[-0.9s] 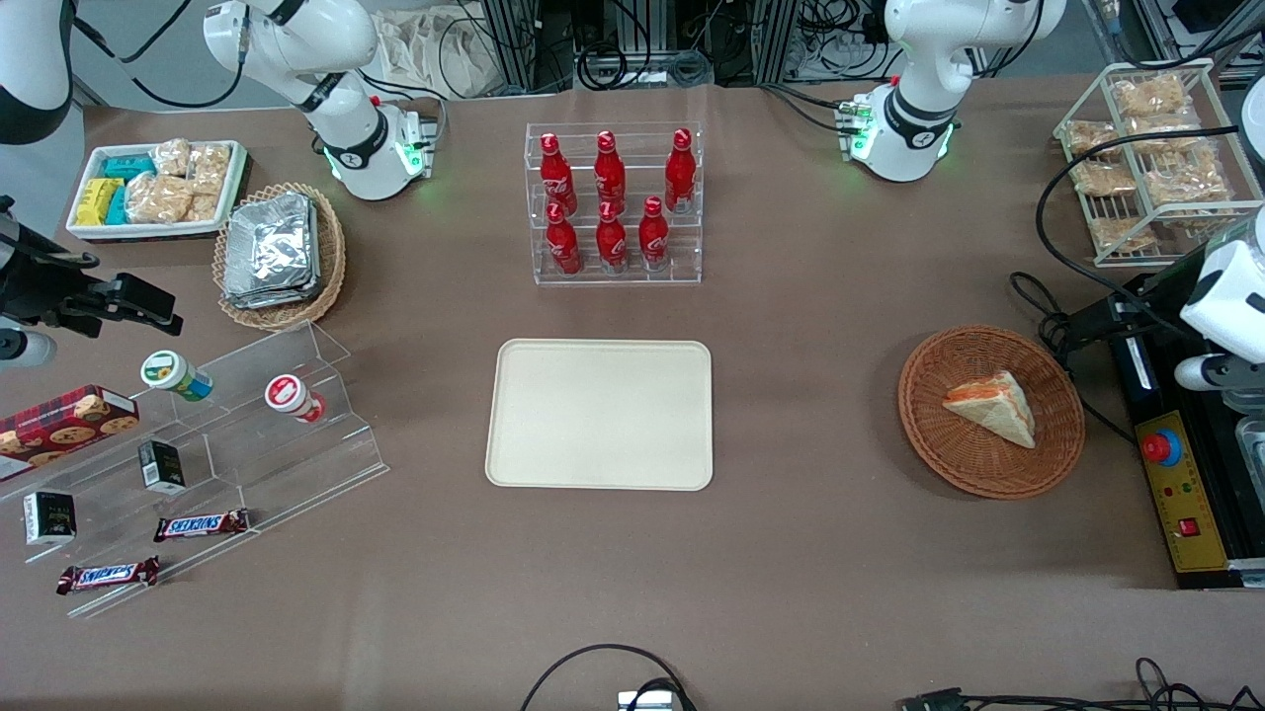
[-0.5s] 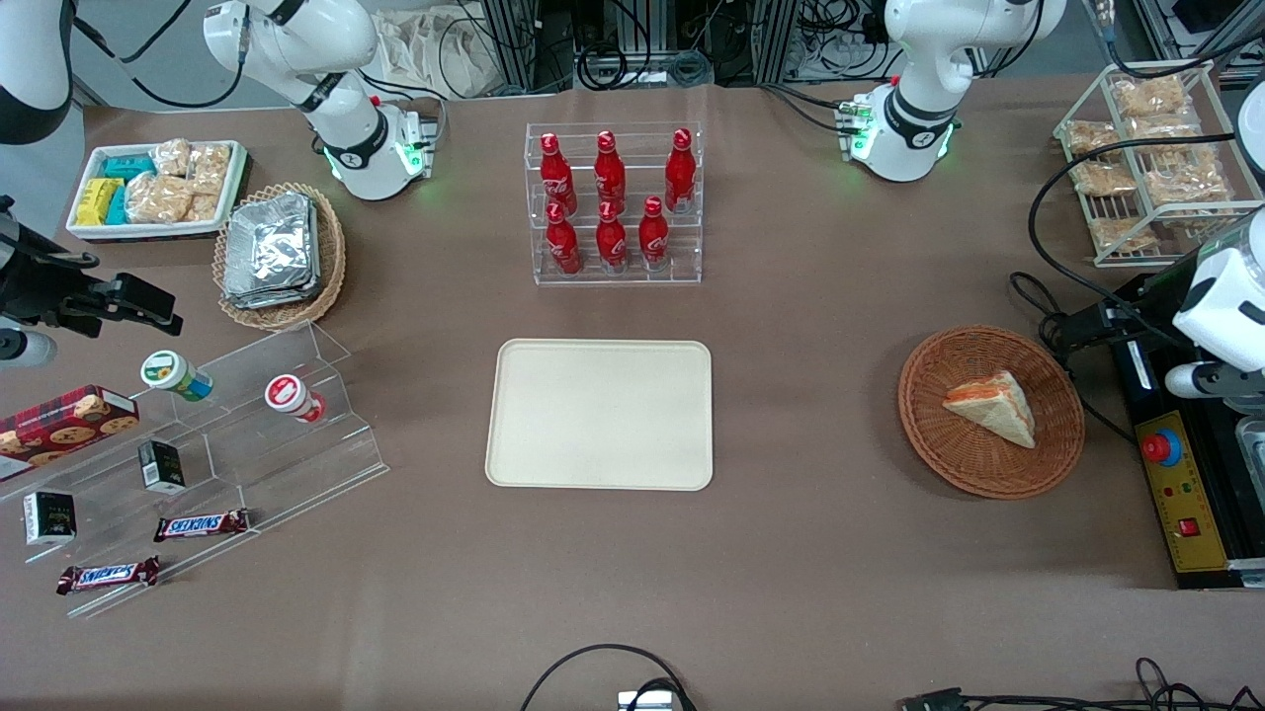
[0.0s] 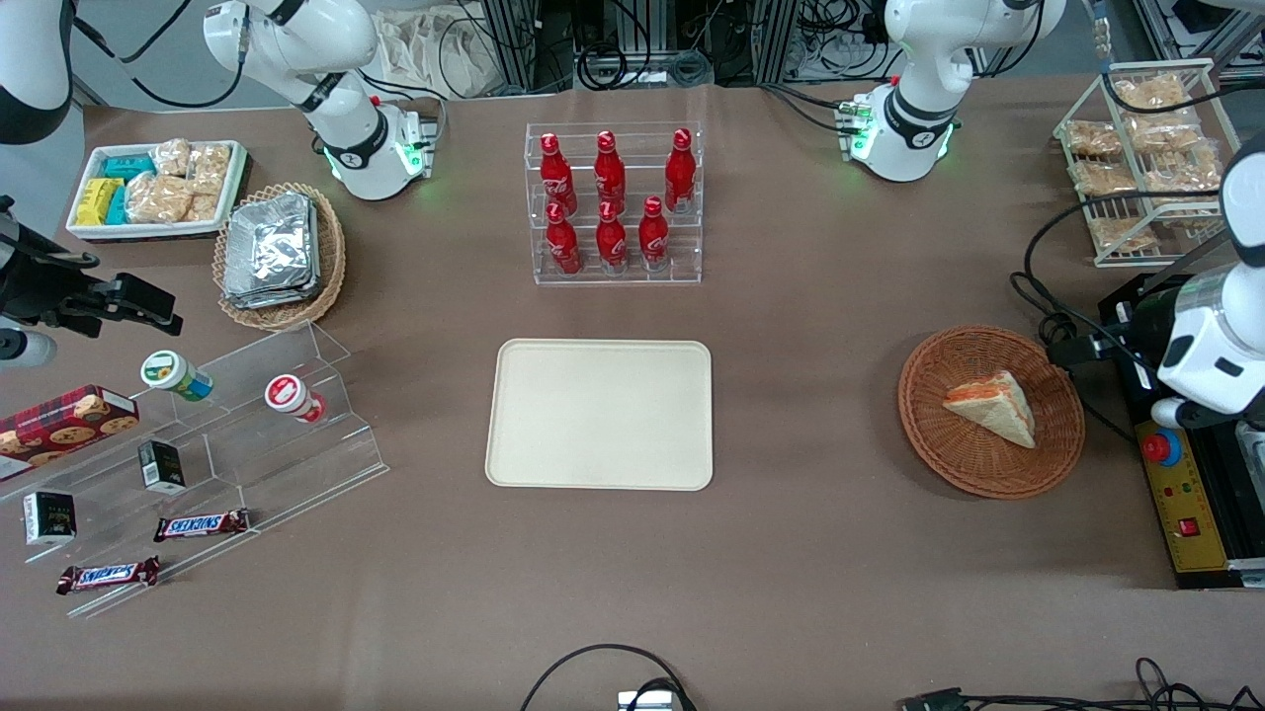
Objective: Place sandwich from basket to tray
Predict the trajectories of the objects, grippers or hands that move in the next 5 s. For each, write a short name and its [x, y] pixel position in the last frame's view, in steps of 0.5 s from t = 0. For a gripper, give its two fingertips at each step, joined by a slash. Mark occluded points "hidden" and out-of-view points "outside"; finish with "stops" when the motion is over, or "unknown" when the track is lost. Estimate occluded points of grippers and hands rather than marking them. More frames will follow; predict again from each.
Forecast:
triangular sandwich: [994, 407] [994, 407] [994, 407] [994, 407] [994, 407] [994, 407] [984, 416] [970, 407] [861, 417] [736, 432] [676, 437]
gripper: [1053, 357]/[1119, 339] [1035, 399]/[1084, 371] [1026, 404]/[1064, 370] [1010, 410]/[1042, 372] [1000, 412]/[1029, 372] [988, 419]/[1014, 381] [975, 420]/[988, 403] [981, 402]/[991, 395] [816, 385]/[830, 382] [687, 419]/[699, 419] [671, 420]/[682, 421]

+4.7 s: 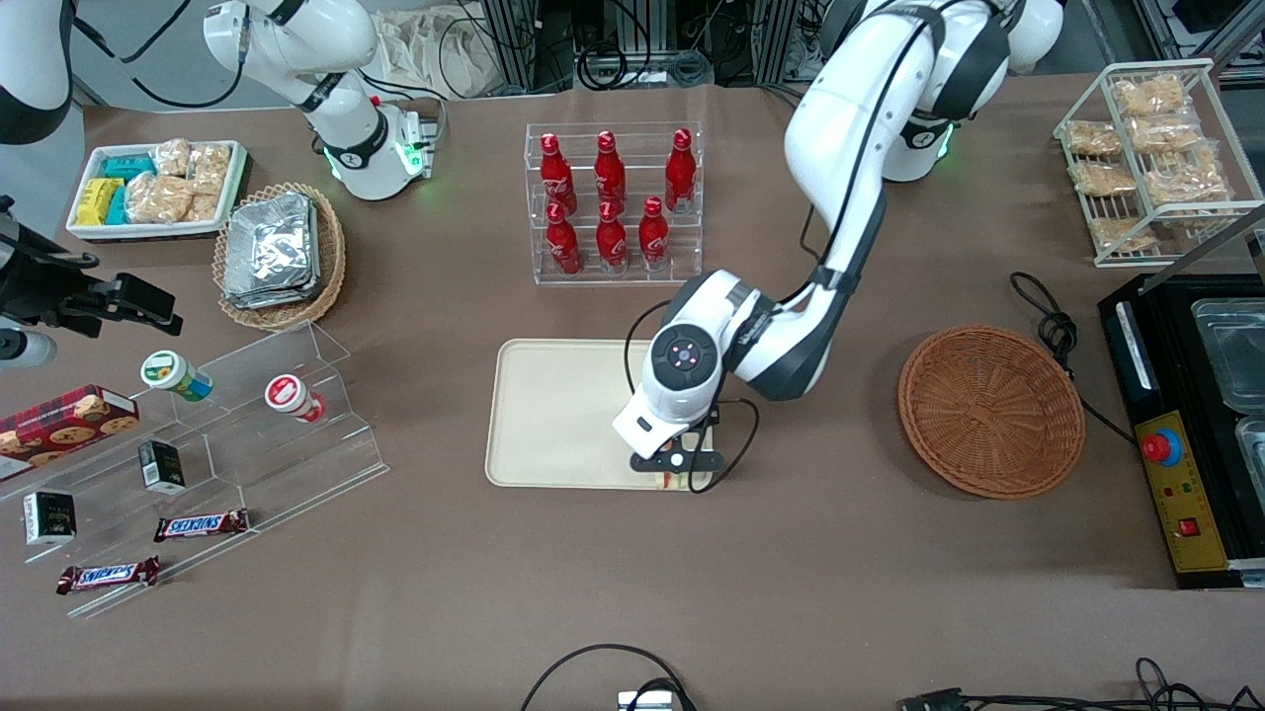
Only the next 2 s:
gripper: [665, 428]/[677, 428] [665, 417]/[693, 418] [696, 437]/[756, 428] [848, 378]/[910, 362] [959, 325]/[1026, 322]

